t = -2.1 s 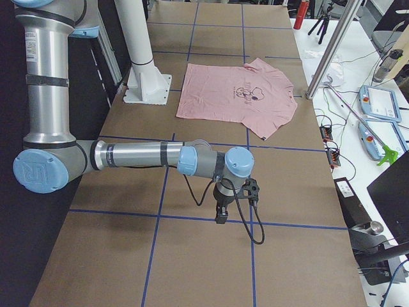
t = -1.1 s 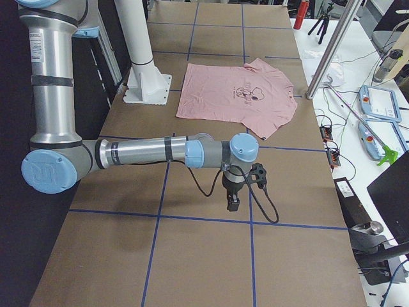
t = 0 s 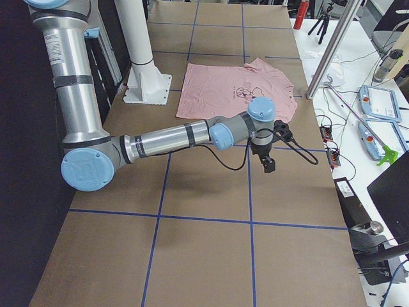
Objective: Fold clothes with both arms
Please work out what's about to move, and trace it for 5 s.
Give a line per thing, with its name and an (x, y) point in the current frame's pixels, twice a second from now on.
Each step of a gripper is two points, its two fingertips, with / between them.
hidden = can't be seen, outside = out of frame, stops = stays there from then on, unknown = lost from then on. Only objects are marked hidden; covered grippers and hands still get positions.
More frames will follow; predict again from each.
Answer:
robot's left gripper: outside outside outside/(250, 2) stops
robot's right gripper: (256, 153)/(267, 170) (265, 139)/(274, 156) (274, 117)/(278, 131) (274, 124)/(276, 133) (267, 127)/(267, 135) (265, 131)/(266, 138) (265, 133)/(266, 140) (264, 134)/(265, 140) (264, 137)/(264, 137) (267, 128)/(267, 128) (266, 110)/(266, 110)

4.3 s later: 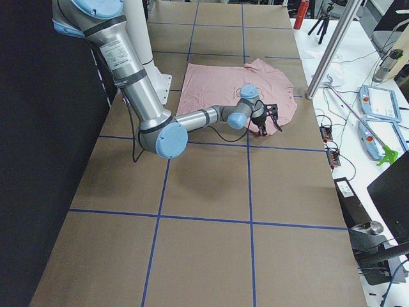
robot's left gripper: outside/(250, 3) outside/(250, 3) outside/(250, 3) outside/(250, 3) (255, 3)/(250, 8) (257, 20)/(255, 25) (261, 41)/(260, 46) (259, 53)/(258, 57) (259, 56)/(258, 60) (258, 59)/(258, 62) (258, 59)/(258, 62)
robot's right gripper: (265, 134)/(265, 134) (267, 115)/(267, 116) (265, 108)/(265, 109) (265, 101)/(264, 108) (269, 96)/(270, 107) (274, 111)/(279, 125) (272, 122)/(278, 137) stops

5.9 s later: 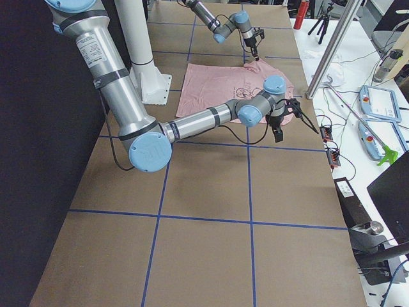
robot's left gripper: (257, 62)/(257, 62) (259, 60)/(259, 61) (260, 66)/(260, 66) (260, 72)/(260, 73) (255, 65)/(256, 71) (236, 60)/(236, 66) (212, 62)/(210, 66) (193, 64)/(193, 68) (190, 64)/(190, 68) stops
robot's right gripper: (272, 126)/(277, 141) (272, 126)/(277, 141) (271, 126)/(277, 141) (271, 126)/(277, 140) (268, 116)/(271, 130) (235, 100)/(234, 114) (197, 100)/(193, 113) (183, 100)/(179, 111) stops

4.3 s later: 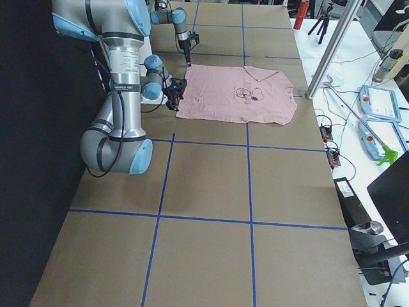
pink T-shirt: (237, 95) (237, 95) (237, 95) (237, 95) (237, 95) (235, 94) (232, 92) (229, 90) (226, 90) (224, 90) (228, 90)
robot's left gripper: (190, 64)/(190, 68) (190, 65)/(190, 68) (190, 66)/(190, 67) (189, 67)/(189, 67) (189, 67)/(189, 67) (189, 67)/(189, 67) (189, 67)/(189, 67) (181, 49)/(181, 49) (175, 29)/(175, 29) (203, 36)/(203, 36) (234, 41)/(234, 41)
robot's right gripper: (182, 100)/(178, 111) (182, 100)/(178, 111) (182, 100)/(178, 111) (181, 102)/(177, 113) (179, 112)/(176, 118) (179, 114)/(176, 119) (179, 114)/(179, 114) (171, 94)/(171, 95) (169, 79)/(169, 80) (197, 79)/(197, 79) (221, 89)/(221, 89)

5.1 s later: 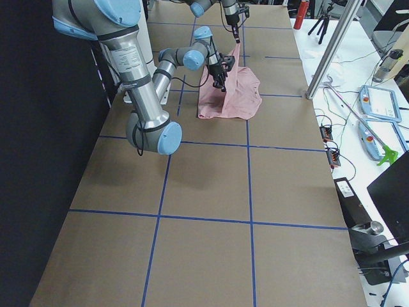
robot's left gripper: (238, 44)/(238, 44) (249, 56)/(249, 56) (250, 61)/(250, 61) (248, 63)/(248, 63) (248, 64)/(248, 64) (248, 61)/(247, 65) (238, 52)/(237, 58) (217, 58)/(217, 63) (214, 63)/(214, 65) (212, 65)/(212, 67) (210, 66)/(210, 67)
robot's right gripper: (225, 92)/(225, 92) (243, 102)/(243, 102) (251, 110)/(251, 111) (253, 113)/(253, 113) (254, 115)/(254, 115) (256, 113)/(255, 118) (254, 107)/(254, 118) stops

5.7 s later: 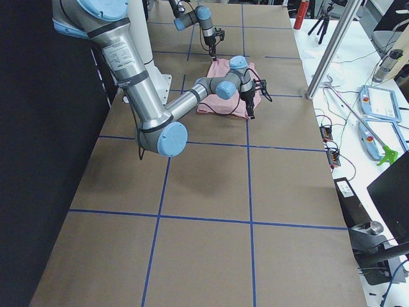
pink T-shirt: (229, 88) (237, 82) (244, 78) (248, 76) (251, 75) (252, 75) (252, 75) (252, 75) (249, 78) (243, 83) (237, 88)
robot's left gripper: (215, 62)/(215, 62) (238, 56)/(238, 56) (263, 54)/(263, 54) (269, 51)/(269, 52) (271, 38)/(268, 46) (271, 38)/(268, 46) (270, 39)/(267, 46) (270, 39)/(267, 47) stops
robot's right gripper: (253, 107)/(253, 119) (252, 108)/(253, 119) (252, 109)/(253, 120) (253, 106)/(252, 118) (255, 92)/(251, 102) (250, 89)/(247, 96) (248, 92)/(246, 97) (247, 95)/(247, 95) (246, 95)/(246, 96) (229, 102)/(229, 102) (216, 105)/(216, 105)

